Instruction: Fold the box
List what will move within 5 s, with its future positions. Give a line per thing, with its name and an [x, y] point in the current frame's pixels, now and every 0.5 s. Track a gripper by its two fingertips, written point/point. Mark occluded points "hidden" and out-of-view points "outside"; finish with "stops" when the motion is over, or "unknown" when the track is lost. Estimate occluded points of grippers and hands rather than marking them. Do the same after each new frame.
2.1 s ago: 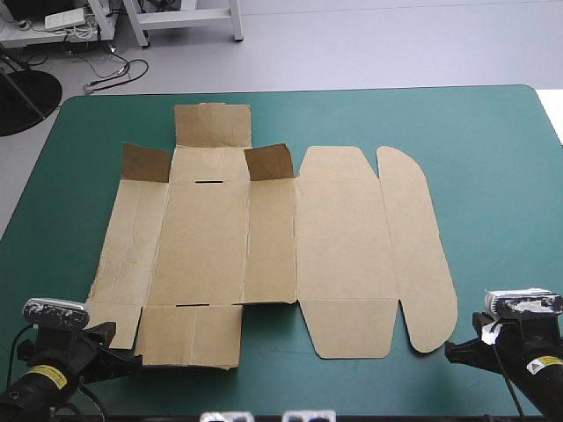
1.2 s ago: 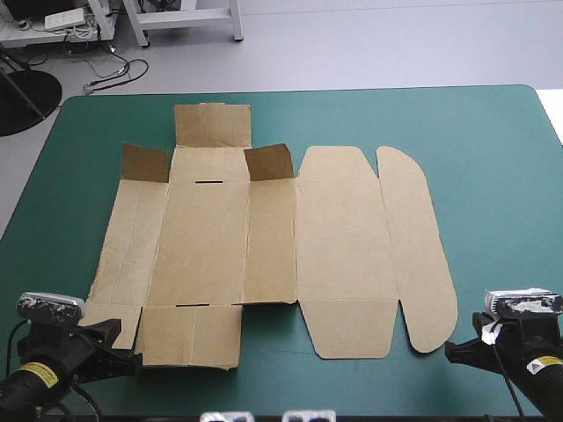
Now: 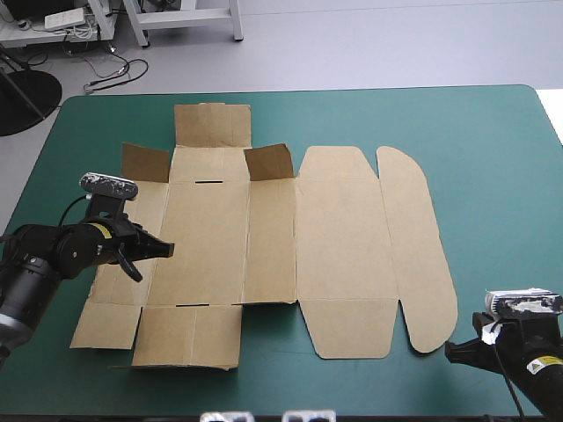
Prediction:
brown cardboard box: [266, 243] [266, 243] [266, 243] [266, 243] [266, 243] [266, 243] [267, 243] [268, 243] [270, 242] [257, 234] [273, 239]
left gripper: [136, 225]/[142, 229] [70, 213]/[81, 222] [70, 242]/[84, 254] [84, 258]/[98, 263] [91, 266]/[104, 263] [105, 268]/[117, 261] [122, 265]/[135, 258] [137, 263]/[150, 256] [143, 261]/[145, 259] [131, 226]/[134, 225] [160, 183]/[163, 185]

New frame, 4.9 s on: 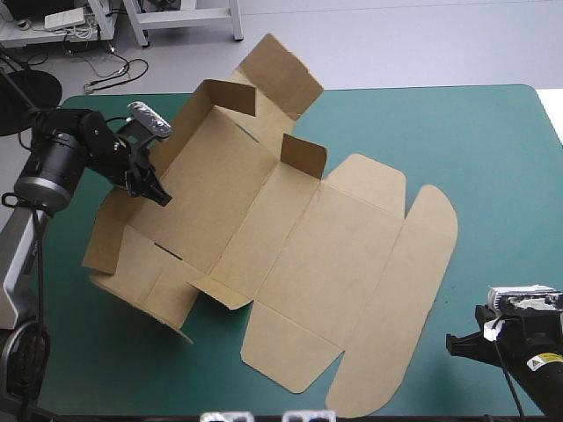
brown cardboard box: [271, 233] [281, 262] [294, 275] [307, 287] [311, 291] [311, 291] [312, 291] [308, 292] [304, 294] stops
left gripper: [148, 187]/[151, 189] [209, 166]/[208, 171] [238, 178]/[238, 183] [267, 191]/[266, 196] [274, 200]/[274, 206] stops
right gripper: [476, 309]/[480, 306] [476, 309]/[480, 306] [476, 308]/[481, 305] [477, 307]/[481, 304] [491, 277]/[496, 273] [483, 190]/[487, 186] [441, 117]/[443, 111] [420, 156]/[421, 150] [399, 195]/[400, 189] [385, 219]/[385, 214] [383, 221]/[383, 216]

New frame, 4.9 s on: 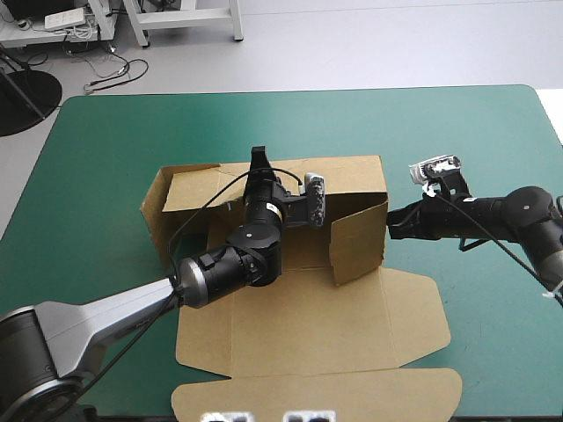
left gripper: [273, 203]/[273, 208] [273, 203]/[273, 208] [273, 203]/[273, 208] [271, 200]/[271, 206] [267, 191]/[269, 221] [232, 173]/[234, 201] [185, 152]/[190, 169] [139, 131]/[145, 137] [95, 158]/[100, 161] [78, 177]/[82, 181] [78, 180]/[82, 184]
right gripper: [384, 221]/[384, 215] [381, 223]/[382, 218] [371, 223]/[374, 218] [369, 213]/[371, 208] [369, 211]/[372, 206] [370, 211]/[374, 206] [372, 211]/[376, 206] [373, 211]/[378, 207] [375, 206]/[382, 203] [387, 174]/[404, 173] [395, 169]/[420, 168]

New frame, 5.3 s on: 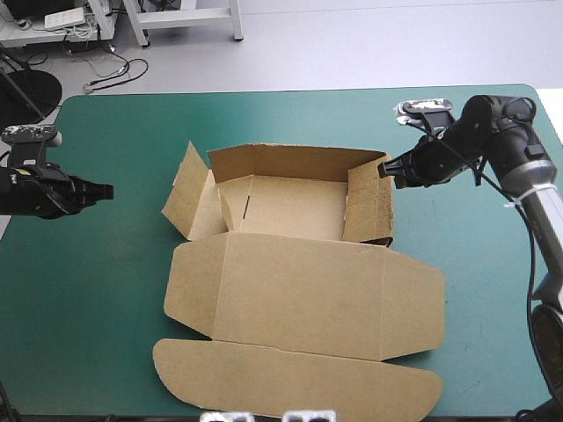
brown cardboard box: [297, 287] [297, 287] [304, 288] [307, 276] [277, 194] [278, 208] [274, 208] [269, 208] [267, 208] [270, 207] [272, 205]
left gripper: [77, 182]/[82, 186] [77, 182]/[82, 186] [81, 179]/[86, 184] [89, 182]/[91, 186] [86, 161]/[88, 166] [144, 127]/[146, 132] [152, 127]/[154, 132] [160, 127]/[161, 133] [166, 127]/[167, 133] [169, 127]/[170, 133] [172, 127]/[173, 133]
right gripper: [397, 186]/[421, 185] [380, 198]/[396, 198] [365, 201]/[375, 198] [363, 177]/[372, 174] [381, 111]/[386, 109] [364, 116]/[369, 113] [351, 112]/[357, 110] [338, 109]/[344, 107] [331, 106]/[338, 104] stops

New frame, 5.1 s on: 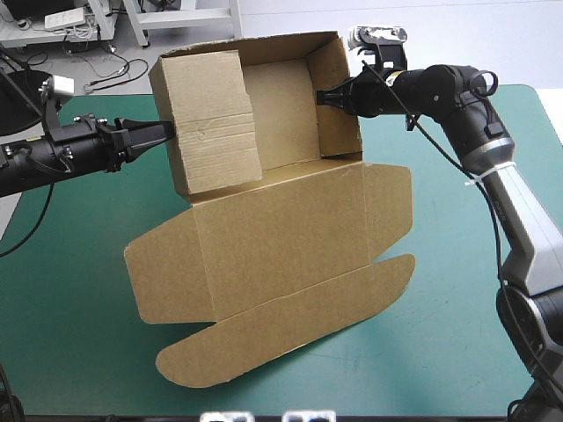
brown cardboard box: [273, 205] [270, 199] [263, 202] [251, 213] [249, 231] [255, 266] [263, 295] [266, 300] stops
left gripper: [172, 127]/[173, 133] [174, 128]/[175, 134] [171, 136]/[173, 142] [158, 150]/[160, 155] [157, 165]/[162, 169] [173, 192]/[181, 193] [189, 216]/[198, 216] [191, 224]/[205, 225] [187, 214]/[210, 217] [182, 181]/[209, 187] [149, 96]/[175, 103]
right gripper: [335, 103]/[341, 101] [336, 101]/[342, 99] [331, 106]/[337, 104] [319, 118]/[326, 117] [317, 136]/[324, 135] [329, 179]/[337, 178] [338, 215]/[346, 215] [338, 218]/[354, 216] [339, 210]/[363, 207] [343, 196]/[370, 192] [355, 172]/[384, 173]

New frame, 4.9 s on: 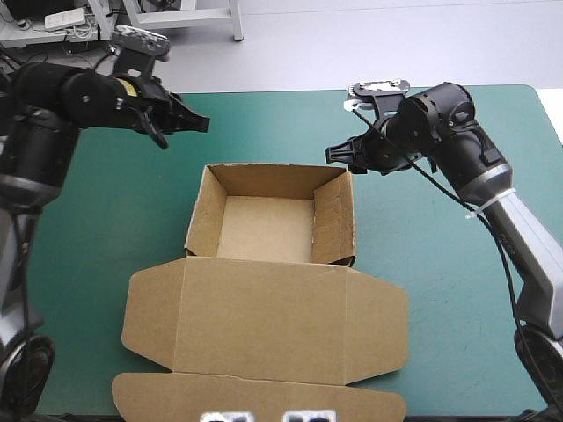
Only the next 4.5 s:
brown cardboard box: [265, 302] [265, 302] [266, 301] [343, 286] [440, 267] [480, 266] stops
left gripper: [161, 105]/[187, 117] [100, 105]/[112, 111] [83, 202]/[91, 206] [77, 237]/[83, 241] [71, 254]/[77, 258] [68, 257]/[74, 260] [77, 268]/[83, 272] [85, 289]/[92, 292] [105, 322]/[111, 325] [124, 342]/[130, 345]
right gripper: [355, 172]/[384, 173] [347, 198]/[375, 197] [344, 218]/[357, 216] [430, 204]/[439, 203] [537, 182]/[545, 183] outside outside outside [514, 225]/[526, 226] [478, 305]/[483, 302]

